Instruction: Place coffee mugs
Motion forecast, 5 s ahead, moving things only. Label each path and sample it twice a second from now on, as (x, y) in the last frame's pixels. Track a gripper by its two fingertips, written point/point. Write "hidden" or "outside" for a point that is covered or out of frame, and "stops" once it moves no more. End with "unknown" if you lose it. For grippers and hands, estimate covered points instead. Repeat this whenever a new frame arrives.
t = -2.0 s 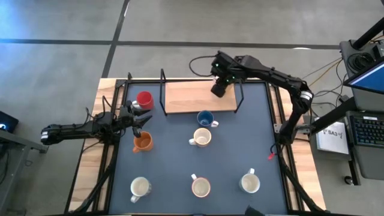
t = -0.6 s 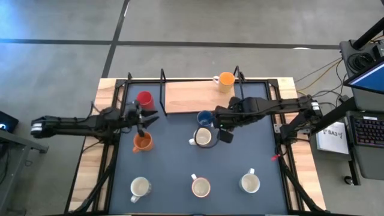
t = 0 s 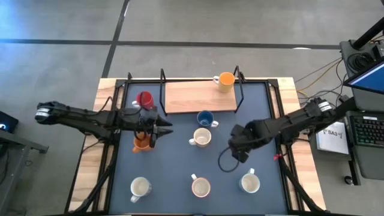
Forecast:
pale grey mug: (249, 182) (249, 182) (249, 182) (249, 184) (248, 185) (246, 184) (241, 176) (229, 140) (225, 119) hidden hidden
robot's left gripper: (173, 126)/(173, 131) (183, 133)/(184, 138) (187, 138)/(188, 143) (187, 137)/(188, 143) (187, 137)/(188, 143) (187, 138)/(187, 143) (187, 138)/(187, 144) stops
robot's right gripper: (242, 146)/(244, 144) (242, 162)/(243, 159) (251, 172)/(251, 168) (250, 177)/(250, 173) (249, 179)/(248, 176) (245, 181)/(244, 179) (241, 170)/(241, 170) (231, 136)/(231, 136) (227, 108)/(227, 108) (228, 97)/(228, 97) (231, 93)/(231, 93)

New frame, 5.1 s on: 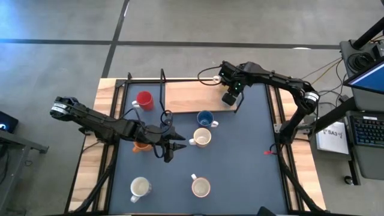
robot's left gripper: (185, 140)/(186, 146) (185, 141)/(186, 146) (185, 141)/(186, 146) (184, 140)/(185, 145) (177, 125)/(179, 130) (175, 120)/(178, 124) (149, 110)/(153, 114) (142, 100)/(146, 104) (146, 102)/(149, 105) (148, 104)/(148, 104) (148, 91)/(148, 91)
robot's right gripper: (232, 92)/(232, 92) (231, 92)/(233, 90) (230, 89)/(231, 87) (224, 88)/(225, 86) (224, 95)/(225, 93) (226, 101)/(226, 99) stops

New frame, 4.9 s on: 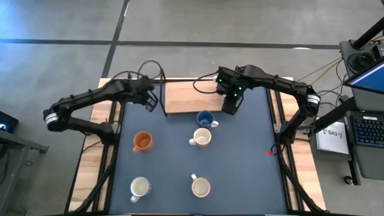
red mug: hidden (155, 82) hidden hidden hidden hidden (171, 87) (171, 85) (173, 83) (174, 82) hidden
robot's left gripper: (147, 96)/(147, 96) (158, 83)/(158, 83) (175, 89)/(175, 89) (182, 96)/(183, 96) (184, 100)/(184, 101) (180, 96)/(180, 96) (178, 90)/(180, 92) (179, 86)/(180, 87) (180, 82)/(181, 84) (181, 78)/(182, 80) (184, 111)/(185, 114)
robot's right gripper: (226, 103)/(227, 101) (227, 104)/(227, 102) (227, 104)/(228, 102) (230, 108)/(230, 106) stops

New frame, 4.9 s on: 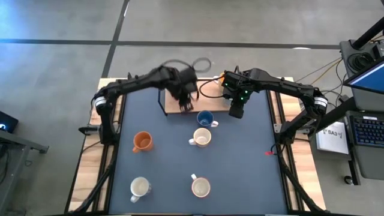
terracotta orange mug: (143, 142) (143, 142) (143, 142) (143, 142) (146, 141) (158, 136) (183, 122) (179, 107) (174, 101) stops
robot's left gripper: (187, 102)/(188, 104) (163, 129)/(164, 132) (150, 142)/(151, 144) (149, 143)/(151, 145) (151, 145)/(151, 145) (165, 144)/(166, 144) (182, 127)/(183, 127) (182, 109)/(182, 109) (180, 102)/(180, 103) (175, 105)/(175, 105) (174, 107)/(174, 108)

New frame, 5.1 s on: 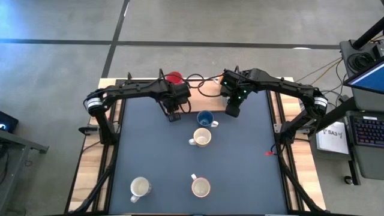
robot's left gripper: (174, 107)/(174, 108) (174, 107)/(175, 107) (174, 107)/(174, 107) (175, 102)/(176, 106) (180, 103)/(181, 108) (180, 131)/(180, 136) (169, 137)/(170, 142) (162, 141)/(163, 146) (157, 141)/(158, 146) stops
robot's right gripper: (228, 105)/(229, 103) (229, 105)/(229, 103) (229, 105)/(229, 103) (230, 105)/(230, 104) (229, 108)/(230, 106) (217, 120)/(218, 118) (206, 119)/(208, 116) (199, 120)/(201, 117) (197, 121)/(200, 118) (197, 125)/(199, 122) (201, 126)/(201, 125)

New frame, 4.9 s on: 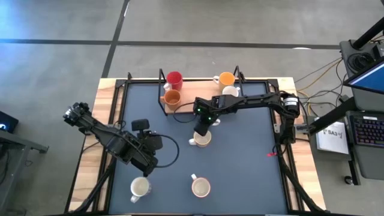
dark blue mug: (207, 119) (206, 120) (205, 121) (205, 122) (204, 122) (204, 122) (203, 121) (204, 114) (205, 106) (206, 98) (206, 98)
robot's left gripper: (156, 139)/(157, 144) (156, 136)/(157, 141) (156, 136)/(157, 141) (156, 135)/(158, 140) (156, 135)/(158, 140) (156, 135)/(158, 140) (156, 134)/(158, 140) (156, 134)/(158, 139) (157, 132)/(159, 138) (158, 129)/(160, 135) (158, 128)/(160, 133)
robot's right gripper: (200, 124)/(200, 124) (208, 131)/(208, 131) (209, 134)/(208, 133) (204, 133)/(202, 129) (206, 134)/(206, 131) (206, 133)/(206, 133) (207, 130)/(207, 130) (206, 116)/(206, 116) (210, 106)/(210, 106) stops

